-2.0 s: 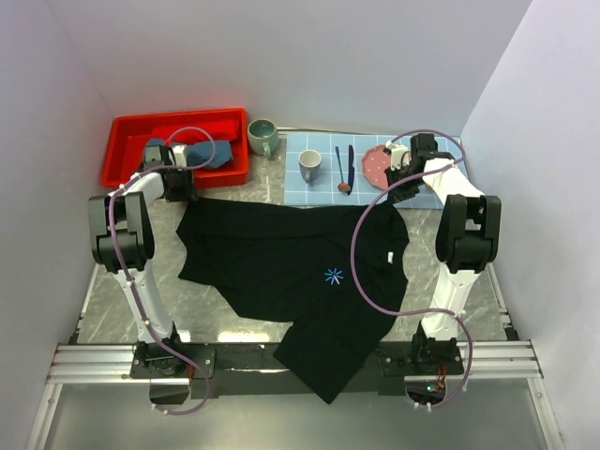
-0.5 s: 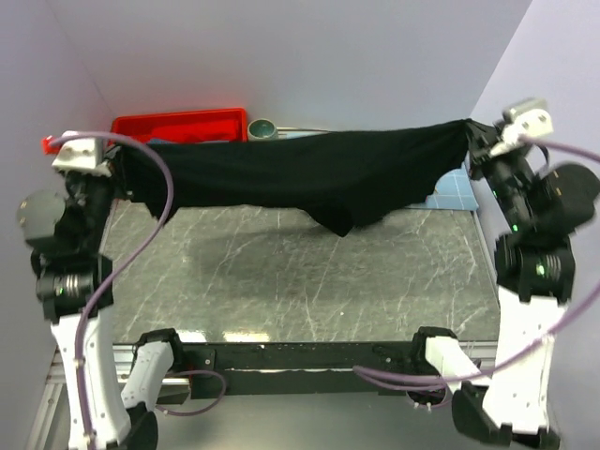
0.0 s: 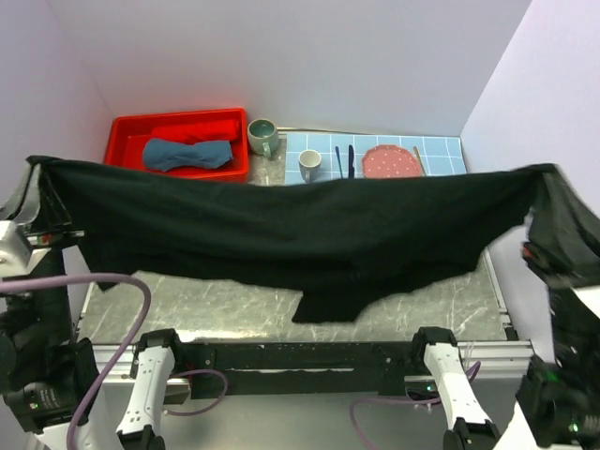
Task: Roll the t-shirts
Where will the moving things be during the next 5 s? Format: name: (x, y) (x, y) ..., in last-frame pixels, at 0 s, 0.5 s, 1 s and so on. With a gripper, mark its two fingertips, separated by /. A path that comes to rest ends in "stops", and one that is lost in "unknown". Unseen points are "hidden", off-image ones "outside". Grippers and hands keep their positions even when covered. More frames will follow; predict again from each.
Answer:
black t-shirt: (298, 231) (297, 288) (299, 289) (298, 283) (296, 277) stops
robot's left gripper: (38, 157)/(38, 157) (144, 172)/(144, 172) (190, 225)/(190, 225) (184, 204)/(184, 204) (176, 188)/(189, 190) (180, 213)/(191, 210) (186, 227)/(196, 224) (194, 231)/(194, 231) (186, 225)/(186, 225) (180, 226)/(180, 226) (177, 222)/(177, 222)
robot's right gripper: (552, 155)/(553, 155) (451, 154)/(451, 154) (402, 208)/(402, 208) (404, 199)/(404, 199) (405, 200)/(405, 200) (407, 200)/(410, 199) (402, 200)/(415, 196) (400, 193)/(414, 190) (395, 197)/(409, 193) (389, 213)/(404, 206) (383, 257)/(393, 238)

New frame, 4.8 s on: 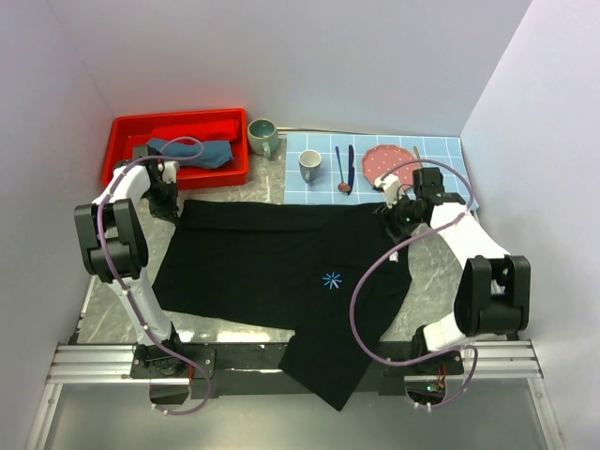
robot's left gripper: (178, 222)/(178, 222) (177, 226)/(177, 226) (178, 228)/(178, 228) (178, 229)/(178, 229) (177, 228)/(177, 228) (175, 220)/(175, 220) (177, 224)/(177, 224) (166, 206)/(179, 207) (201, 214)/(201, 214) (195, 233)/(195, 233) (181, 213)/(190, 216)
robot's right gripper: (383, 238)/(397, 224) (384, 274)/(386, 253) (385, 274)/(383, 255) (385, 274)/(382, 260) (384, 267)/(384, 267) (388, 265)/(388, 265) (385, 267)/(385, 267) (386, 273)/(387, 262) (384, 211)/(391, 207) (390, 210)/(396, 207) (396, 205)/(403, 201)

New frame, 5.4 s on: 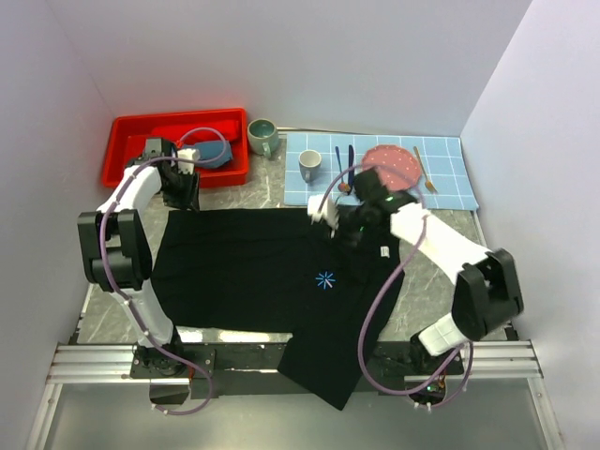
robot's left gripper: (188, 208)/(199, 209) (178, 207)/(191, 207) (171, 214)/(185, 214) (172, 214)/(186, 214) (173, 214)/(187, 214) (176, 214)/(189, 214) (178, 214)/(191, 213) (179, 213)/(192, 213) (180, 211)/(193, 211) (180, 206)/(193, 206) (183, 215)/(193, 215)
robot's right gripper: (333, 243)/(333, 229) (324, 274)/(321, 260) (321, 270)/(319, 261) (320, 270)/(319, 261) (321, 264)/(321, 262) (322, 264)/(322, 264) (322, 265)/(323, 261) (324, 261)/(324, 261) (313, 259)/(313, 259) (318, 243)/(323, 237) (381, 200)/(387, 197)

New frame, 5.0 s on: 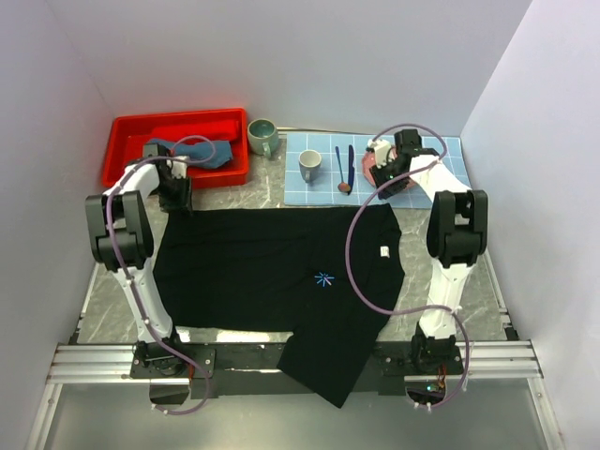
black t-shirt: (285, 281) (285, 280) (285, 279) (285, 279) (286, 275) (287, 263) (287, 263) (285, 255) stops
robot's left gripper: (183, 214)/(193, 214) (180, 209)/(192, 211) (167, 200)/(185, 201) (173, 208)/(179, 208) (178, 207)/(178, 207) (177, 191)/(177, 191) (176, 197)/(176, 197) (171, 187)/(175, 187) (157, 187)/(175, 192) (159, 216)/(177, 222) (145, 212)/(165, 216)
robot's right gripper: (379, 198)/(385, 195) (390, 208)/(397, 203) (391, 206)/(399, 202) (385, 211)/(391, 208) (388, 205)/(388, 205) (391, 187)/(391, 187) (393, 194)/(393, 194) (392, 184)/(392, 184) (380, 208)/(390, 194) (360, 328)/(347, 316) (350, 373)/(337, 366)

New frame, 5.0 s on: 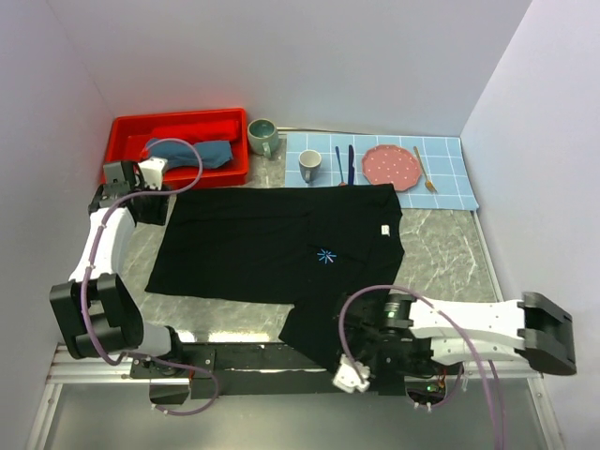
black t-shirt: (284, 255) (284, 255) (284, 255) (284, 253) (283, 251) (283, 250) (282, 248) (279, 244) (281, 240) (285, 236) (290, 231)
robot's left gripper: (145, 212)/(165, 216) (140, 212)/(161, 216) (138, 216)/(159, 219) (142, 258)/(154, 258) (141, 283)/(152, 281) (146, 287)/(155, 286) (151, 291)/(151, 291) (147, 291)/(147, 291) (138, 277)/(138, 277) (153, 240)/(153, 240) (164, 221)/(164, 221)
robot's right gripper: (349, 373)/(336, 366) (339, 371)/(328, 364) (334, 367)/(334, 367) (335, 338)/(335, 338) (332, 315)/(332, 315) (330, 305)/(330, 305) (334, 304)/(334, 304) (360, 290)/(360, 290) (381, 270)/(381, 270) (379, 241)/(379, 241) (386, 204)/(386, 204)

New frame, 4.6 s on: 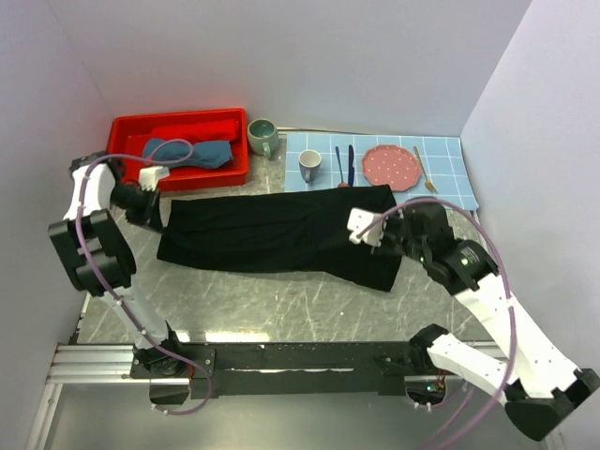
robot's left gripper: (164, 231)/(164, 231) (164, 219)/(164, 219) (169, 215)/(169, 215) (167, 231)/(167, 231) (157, 240)/(157, 240) (161, 247)/(161, 247) (169, 237)/(169, 237) (169, 232)/(169, 232) (164, 234)/(167, 233) (165, 239)/(170, 238) (170, 251)/(175, 251)
robot's right gripper: (383, 225)/(383, 225) (384, 201)/(384, 201) (376, 194)/(376, 194) (375, 176)/(375, 176) (384, 191)/(384, 191) (374, 207)/(374, 207) (371, 192)/(371, 192) (367, 184)/(367, 184) (366, 180)/(366, 180) stops

